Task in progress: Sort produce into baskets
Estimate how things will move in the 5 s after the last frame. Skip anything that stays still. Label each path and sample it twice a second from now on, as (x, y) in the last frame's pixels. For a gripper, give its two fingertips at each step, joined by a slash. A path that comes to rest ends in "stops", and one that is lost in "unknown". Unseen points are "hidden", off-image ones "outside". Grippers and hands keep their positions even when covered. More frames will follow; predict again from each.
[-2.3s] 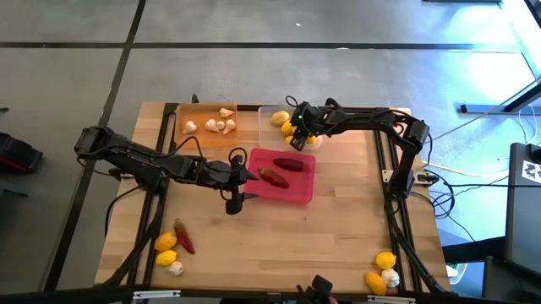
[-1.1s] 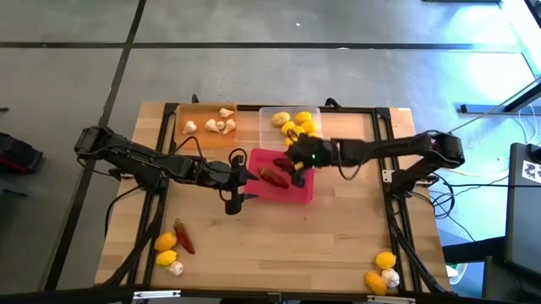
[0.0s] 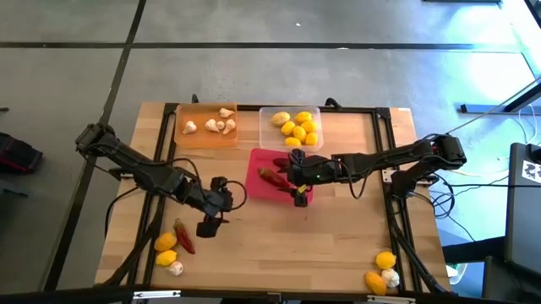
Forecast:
red chili pepper: (184, 236) (184, 236) (184, 236) (186, 235) (194, 229) (200, 224) (206, 219) (212, 214) (215, 211) (227, 206) (256, 190)
robot's left gripper: (232, 206)/(228, 222) (204, 224)/(199, 239) (189, 229)/(185, 244) (189, 229)/(183, 243) (202, 218)/(199, 233) (216, 200)/(219, 213) (219, 209)/(219, 223) (209, 209)/(209, 224) (211, 208)/(210, 218) (220, 204)/(219, 211) (252, 187)/(252, 195)

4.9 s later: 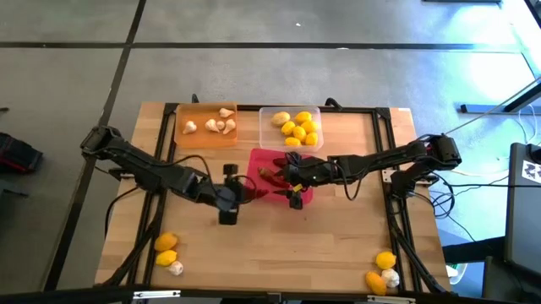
red chili pepper: (251, 193) (271, 182) (272, 182) (271, 186) (270, 188) stops
robot's left gripper: (248, 190)/(248, 197) (263, 176)/(263, 183) (269, 177)/(268, 184) (268, 184)/(267, 191) (269, 182)/(267, 192) (263, 177)/(261, 189) (254, 179)/(251, 192) (245, 202)/(241, 215) (207, 224)/(206, 237) (174, 232)/(179, 243) (162, 234)/(168, 244)
robot's right gripper: (274, 191)/(274, 176) (285, 180)/(287, 163) (288, 179)/(289, 163) (288, 179)/(290, 163) (289, 180)/(290, 164) (290, 181)/(291, 165) (290, 181)/(291, 165) (292, 182)/(293, 166) (290, 185)/(290, 169) stops

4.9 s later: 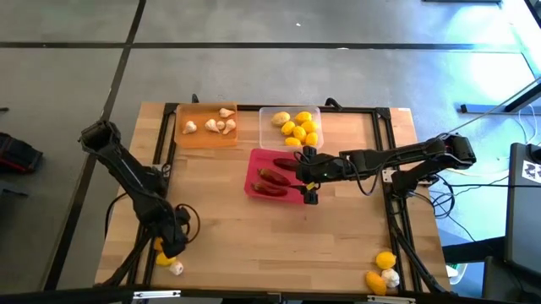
orange-yellow oval fruit: (165, 242) (163, 244) (164, 245) (185, 236) (218, 216) (243, 185) (254, 148) (267, 134) (274, 129) (271, 131) (270, 132)
robot's left gripper: (163, 234)/(168, 244) (162, 237)/(167, 247) (165, 238)/(168, 245) (182, 234)/(184, 240) (211, 212)/(212, 219) (243, 180)/(244, 188) (249, 143)/(252, 150) (260, 130)/(264, 136) (272, 128)/(275, 134) (265, 130)/(269, 135) (265, 130)/(269, 135)
robot's right gripper: (289, 185)/(290, 170) (289, 186)/(290, 170) (289, 186)/(290, 170) (289, 186)/(290, 170) (289, 185)/(289, 169) (284, 184)/(286, 168) (282, 186)/(284, 171) (275, 198)/(276, 181) stops

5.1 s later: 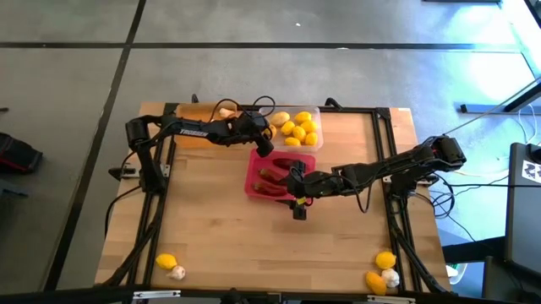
yellow lemon: (167, 261) (167, 261) (167, 261) (167, 261) hidden hidden hidden hidden hidden hidden (214, 204)
robot's left gripper: (265, 130)/(269, 136) (263, 126)/(268, 135) (250, 145)/(252, 157) (233, 194)/(231, 207) (217, 225)/(215, 238) (197, 249)/(195, 262) (169, 255)/(167, 268) (164, 255)/(161, 268) (167, 254)/(166, 263) (173, 244)/(174, 252) (204, 211)/(205, 219)
robot's right gripper: (276, 200)/(277, 184) (277, 200)/(277, 184) (277, 200)/(278, 184) (277, 200)/(277, 183) (278, 200)/(278, 183) (279, 198)/(278, 182) (279, 198)/(278, 182) (279, 198)/(278, 182) (279, 199)/(278, 182) (280, 197)/(279, 181) (290, 188)/(291, 172)

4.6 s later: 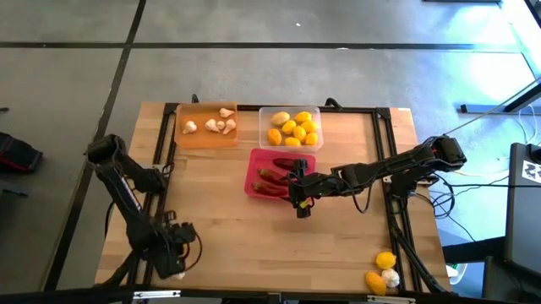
yellow lemon: hidden (214, 204) (239, 165) (259, 129) (267, 119) stops
robot's left gripper: (179, 239)/(180, 247) (209, 203)/(210, 211) (234, 163)/(236, 171) (254, 122)/(258, 129) (266, 119)/(270, 125) (262, 116)/(265, 121) (260, 114)/(266, 121) (263, 110)/(269, 119) (256, 129)/(259, 140) (257, 149)/(260, 160) (259, 159)/(261, 170)
robot's right gripper: (281, 196)/(280, 180) (293, 185)/(295, 169) (297, 181)/(300, 165) (299, 175)/(303, 160) (300, 173)/(304, 159) (300, 170)/(306, 155) (300, 170)/(306, 156) (297, 177)/(302, 162) (329, 211)/(332, 196) (356, 242)/(361, 227) (378, 264)/(384, 246)

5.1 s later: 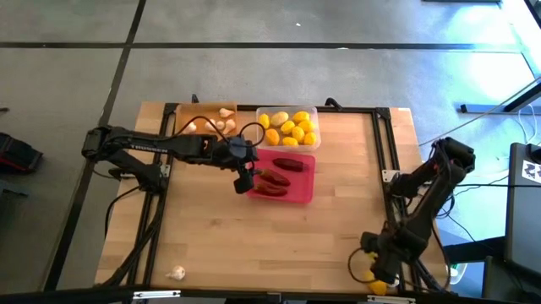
robot's left gripper: (259, 160)/(261, 172) (259, 158)/(261, 170) (259, 158)/(261, 170) (259, 158)/(261, 170) (260, 156)/(263, 167) (263, 159)/(266, 170) (263, 156)/(265, 168) (264, 150)/(266, 162) stops
robot's right gripper: (382, 268)/(386, 248) (388, 270)/(389, 250) (386, 265)/(386, 251) (373, 250)/(374, 241) (349, 216)/(352, 207) (333, 179)/(338, 170) (318, 152)/(322, 143) (310, 133)/(315, 126) (303, 137)/(307, 130) (299, 147)/(302, 140) (300, 147)/(306, 135)

